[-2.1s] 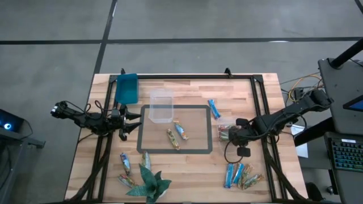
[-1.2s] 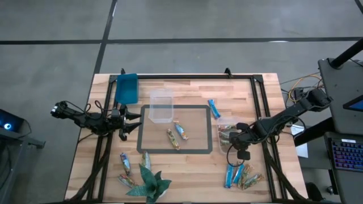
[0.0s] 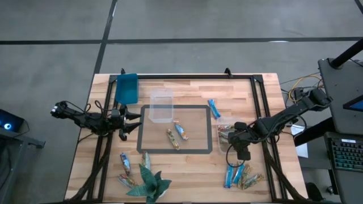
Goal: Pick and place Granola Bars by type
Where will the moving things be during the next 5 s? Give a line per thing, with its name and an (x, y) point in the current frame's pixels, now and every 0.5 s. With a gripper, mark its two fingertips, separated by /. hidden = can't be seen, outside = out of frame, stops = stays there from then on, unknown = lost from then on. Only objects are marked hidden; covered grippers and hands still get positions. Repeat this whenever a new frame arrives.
blue granola bar: (245, 176) (245, 176) (245, 176) (245, 176) (245, 176) (245, 176) (245, 176) (245, 176) (245, 176) (245, 176) (237, 173)
robot's right gripper: (235, 149)/(234, 142) (234, 149)/(233, 139) (233, 149)/(229, 139) (242, 163)/(236, 153) (252, 173)/(245, 163) (254, 181)/(248, 171) (250, 182)/(245, 172) (249, 180)/(244, 172) (248, 179)/(245, 174) (249, 178)/(248, 178) (239, 178)/(239, 178)

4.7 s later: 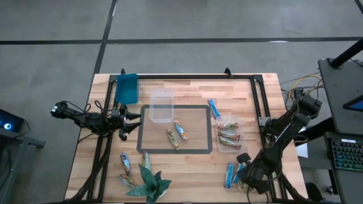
blue granola bar: (244, 176) (231, 172) (212, 154) (199, 134) (183, 120) (165, 111) (160, 105) (159, 104) (159, 104) (158, 100) (157, 97)
robot's left gripper: (142, 117)/(142, 123) (142, 117)/(142, 123) (142, 117)/(142, 123) (138, 111)/(138, 118) (131, 100)/(132, 108) (142, 100)/(144, 109) (152, 102)/(154, 111) (157, 100)/(160, 110) (157, 100)/(158, 104) (157, 101)/(158, 102) (158, 88)/(158, 89)
robot's right gripper: (247, 179)/(247, 179) (231, 176)/(231, 176) (210, 153)/(210, 153) (195, 134)/(195, 134) (182, 117)/(182, 117) (161, 111)/(161, 111) (158, 104)/(159, 104) (159, 106)/(159, 106) (159, 106)/(159, 106) (162, 106)/(163, 101) (186, 96)/(189, 87)

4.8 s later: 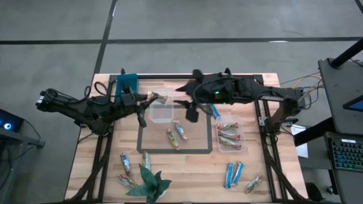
robot's left gripper: (156, 94)/(157, 95) (159, 82)/(159, 82) (159, 83)/(159, 83) (161, 86)/(161, 86) (164, 91)/(164, 91) (161, 98)/(161, 98) (162, 99)/(162, 99) (162, 96)/(162, 99) (161, 95)/(160, 102) (165, 87)/(166, 94) (173, 65)/(176, 73)
robot's right gripper: (175, 100)/(176, 91) (198, 91)/(200, 81) (206, 93)/(208, 84) (209, 102)/(209, 92) (210, 103)/(210, 93) (210, 103)/(210, 93) (210, 105)/(210, 94) stops

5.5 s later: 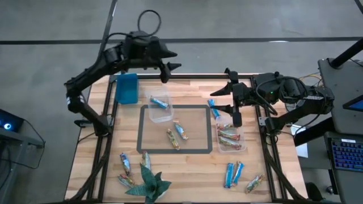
robot's left gripper: (176, 56)/(180, 64) (177, 77)/(177, 88) (169, 98)/(168, 110) (163, 108)/(161, 119) (164, 108)/(163, 118) stops
robot's right gripper: (211, 107)/(210, 97) (210, 108)/(210, 97) (211, 113)/(209, 103) (215, 147)/(211, 137) (233, 170)/(227, 161) (245, 178)/(239, 170) (243, 175)/(238, 169) (243, 173)/(238, 166) (240, 174)/(236, 168) (238, 174)/(237, 173) (239, 172)/(239, 171)

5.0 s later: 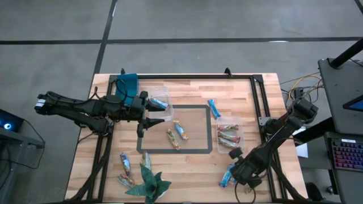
blue granola bar: (237, 175) (238, 173) (236, 165) (229, 152) (218, 138) (200, 127) (179, 120) (167, 117) (164, 117) (161, 116) (159, 110)
robot's left gripper: (165, 109)/(165, 119) (165, 109)/(165, 119) (165, 108)/(165, 117) (162, 105)/(161, 114) (161, 103)/(161, 113) (161, 101)/(161, 112) (161, 99)/(161, 112) (161, 107)/(159, 122) (161, 107)/(159, 122) (160, 109)/(159, 119) (160, 110)/(160, 112)
robot's right gripper: (239, 172)/(239, 171) (243, 170)/(243, 170) (239, 164)/(239, 164) (229, 152)/(229, 152) (215, 138)/(215, 138) (201, 124)/(201, 124) (175, 121)/(175, 121) (168, 117)/(168, 117) (165, 116)/(165, 116) (162, 117)/(162, 117) (162, 116)/(162, 115)

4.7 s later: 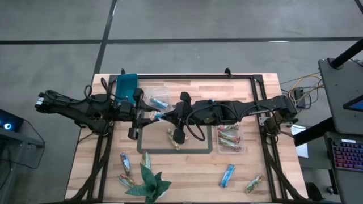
blue granola bar: (161, 116) (159, 106) (157, 96) hidden hidden hidden hidden (158, 100) (157, 97) stops
robot's left gripper: (160, 110)/(159, 117) (159, 109)/(159, 110) (160, 96)/(160, 96) (163, 93)/(163, 94) (160, 98)/(160, 98) (159, 105)/(159, 105) (162, 106)/(162, 106) (162, 106)/(162, 106) (161, 101)/(161, 102) (160, 99)/(161, 103) (160, 89)/(162, 95)
robot's right gripper: (162, 116)/(162, 116) (163, 116)/(164, 113) (180, 127)/(180, 121) (185, 130)/(185, 124) (195, 124)/(195, 118) (197, 125)/(197, 119) (198, 124)/(197, 119) stops

